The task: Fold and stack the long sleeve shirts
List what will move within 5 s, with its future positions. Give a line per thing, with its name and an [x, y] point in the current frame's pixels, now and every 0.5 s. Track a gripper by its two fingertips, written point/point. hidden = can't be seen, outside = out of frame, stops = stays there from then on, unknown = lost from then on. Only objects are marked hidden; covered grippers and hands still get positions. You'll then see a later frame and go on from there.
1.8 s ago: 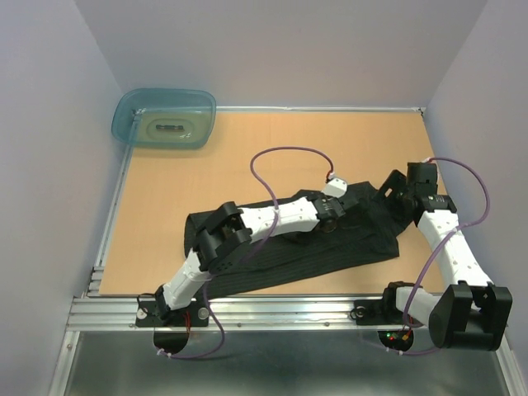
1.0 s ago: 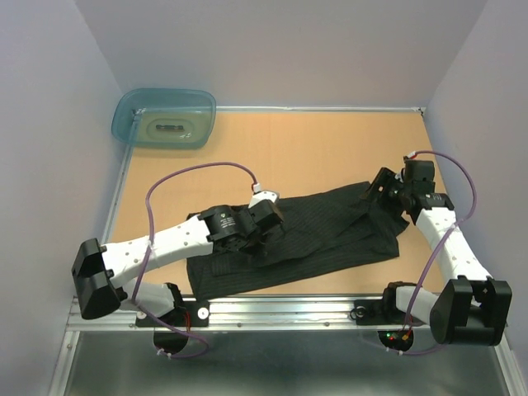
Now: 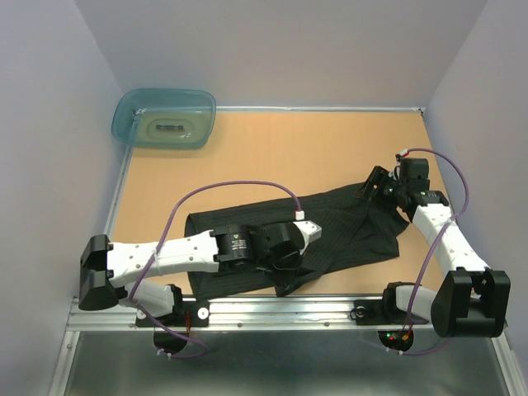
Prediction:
robot's left gripper: [294, 283]/[294, 283] [318, 275]/[318, 275] [271, 211]/[286, 210] [261, 184]/[286, 180] [212, 188]/[237, 181] [209, 186]/[234, 186] [232, 187]/[250, 204] [248, 205]/[256, 228] [258, 218]/[260, 228] [262, 229]/[262, 229] [274, 271]/[274, 271]
robot's right gripper: [353, 195]/[368, 203] [354, 195]/[369, 203] [353, 194]/[369, 201] [309, 216]/[324, 212] [263, 236]/[274, 224] [263, 230]/[263, 230] [264, 222]/[264, 222] [268, 224]/[268, 224] [270, 228]/[270, 228] [276, 218]/[283, 207] [305, 184]/[319, 179]

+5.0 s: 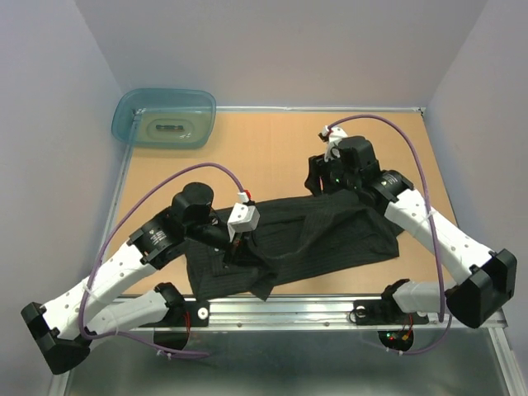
dark pinstriped long sleeve shirt: [294, 240] [295, 245] [294, 240] [294, 239] [294, 239] [294, 239] [294, 239] [294, 231] [297, 215] [300, 205] [300, 205]
robot's left gripper: [272, 265]/[272, 265] [297, 308]/[297, 308] [299, 244]/[299, 244] [259, 222]/[259, 222] [228, 219]/[228, 219] [222, 224]/[222, 224] [213, 220]/[232, 214] [213, 226]/[230, 218] [222, 190]/[238, 183] [218, 201]/[228, 195] [219, 203]/[228, 198]
robot's right gripper: [304, 184]/[318, 178] [317, 190]/[326, 188] [329, 200]/[339, 200] [335, 201]/[346, 202] [330, 204]/[341, 204] [326, 208]/[337, 207] [318, 215]/[329, 213] [321, 221]/[333, 221] [327, 181]/[338, 183] [328, 175]/[340, 178] [325, 193]/[336, 195]

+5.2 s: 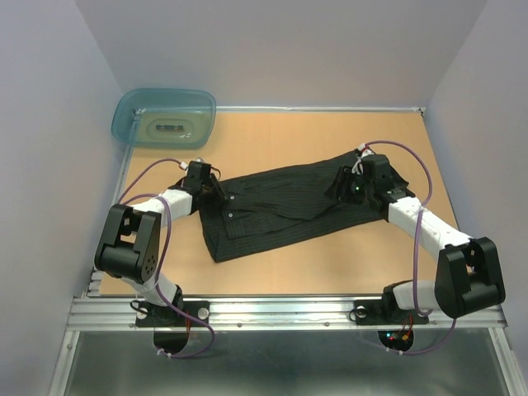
robot's left gripper: [219, 206]/[228, 200] [227, 203]/[228, 203] [230, 195]/[230, 195] [222, 207]/[222, 207] [221, 214]/[221, 214] [214, 222]/[215, 221] [226, 200]/[242, 193] [240, 214]/[250, 209] [240, 213]/[249, 207] [238, 215]/[248, 209] [235, 217]/[245, 211]
robot's right gripper: [324, 193]/[336, 196] [324, 193]/[335, 195] [326, 193]/[337, 195] [326, 193]/[338, 195] [329, 198]/[340, 202] [331, 197]/[343, 202] [314, 189]/[324, 192] [298, 199]/[306, 202] [345, 181]/[350, 188] [336, 170]/[341, 176] [356, 160]/[363, 167]

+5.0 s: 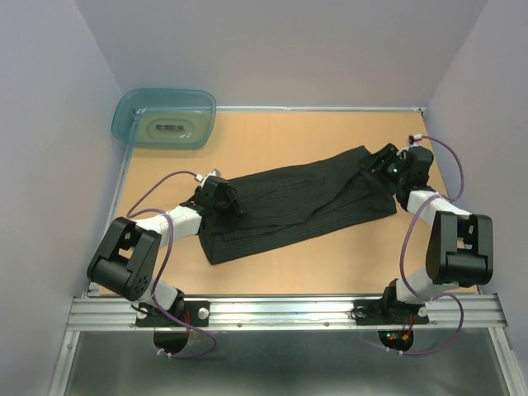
robot's left gripper: [235, 217]/[245, 211] [235, 217]/[245, 212] [234, 218]/[244, 212] [233, 219]/[243, 213] [233, 220]/[242, 214] [228, 188]/[245, 178] [217, 186]/[227, 179] [207, 194]/[216, 185] [208, 197]/[217, 188] [207, 203]/[216, 193] [206, 203]/[215, 194]
robot's right gripper: [356, 160]/[363, 167] [308, 178]/[314, 183] [352, 164]/[357, 170] [294, 186]/[299, 189] [302, 218]/[308, 223] [303, 166]/[309, 169] [307, 154]/[314, 159] [347, 147]/[352, 154] [302, 141]/[307, 146] [245, 179]/[249, 183] [297, 156]/[300, 160]

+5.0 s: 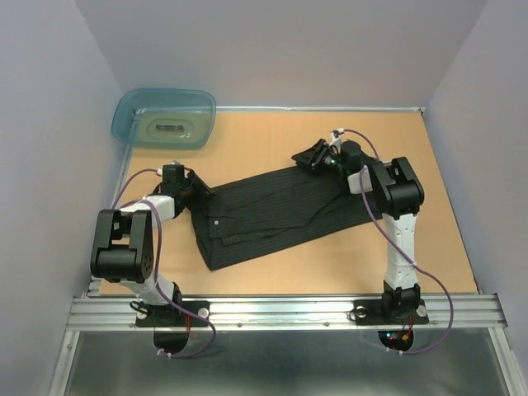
dark pinstriped long sleeve shirt: [293, 209] [293, 209] [293, 209] [291, 202] [292, 193] [292, 193] [292, 186] [292, 180] stops
robot's left gripper: [206, 203]/[215, 194] [194, 185]/[213, 175] [216, 200]/[236, 198] [222, 209]/[241, 205] [249, 229]/[268, 228] [239, 217]/[255, 216] [248, 222]/[257, 221] [246, 228]/[267, 224] [233, 237]/[254, 231] [239, 247]/[258, 242] [249, 246]/[256, 244]
robot's right gripper: [293, 157]/[297, 162] [329, 134]/[338, 139] [354, 204]/[366, 209] [356, 186]/[364, 189] [331, 147]/[343, 148] [315, 173]/[328, 174] [312, 175]/[321, 175] [311, 164]/[324, 163] [330, 216]/[348, 222] [327, 246]/[342, 255] [324, 246]/[331, 251]

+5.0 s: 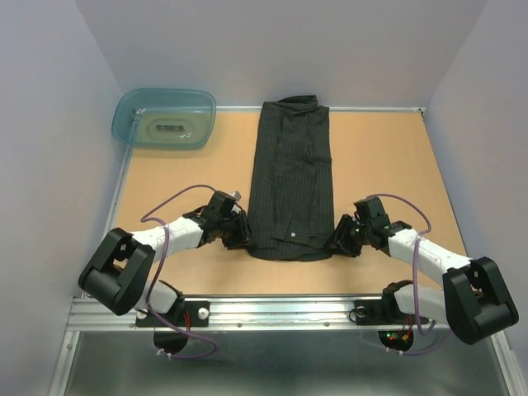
dark pinstriped long sleeve shirt: [292, 180] [291, 186] [289, 191] [289, 178] [289, 165] [289, 162] stops
robot's left gripper: [249, 246]/[256, 244] [249, 249]/[249, 249] [244, 263]/[244, 263] [250, 211]/[250, 211] [253, 173]/[253, 173] [254, 166]/[254, 166] [254, 168]/[254, 168] [244, 165]/[257, 158] [246, 152]/[262, 146] [252, 196]/[261, 192] [255, 196]/[264, 192]
robot's right gripper: [324, 246]/[331, 251] [328, 253]/[328, 253] [332, 263]/[332, 263] [326, 210]/[326, 210] [325, 174]/[325, 174] [323, 172]/[323, 172] [322, 167]/[322, 167] [319, 162]/[332, 168] [301, 156]/[318, 149] [294, 188]/[310, 174] [305, 194]/[320, 180]

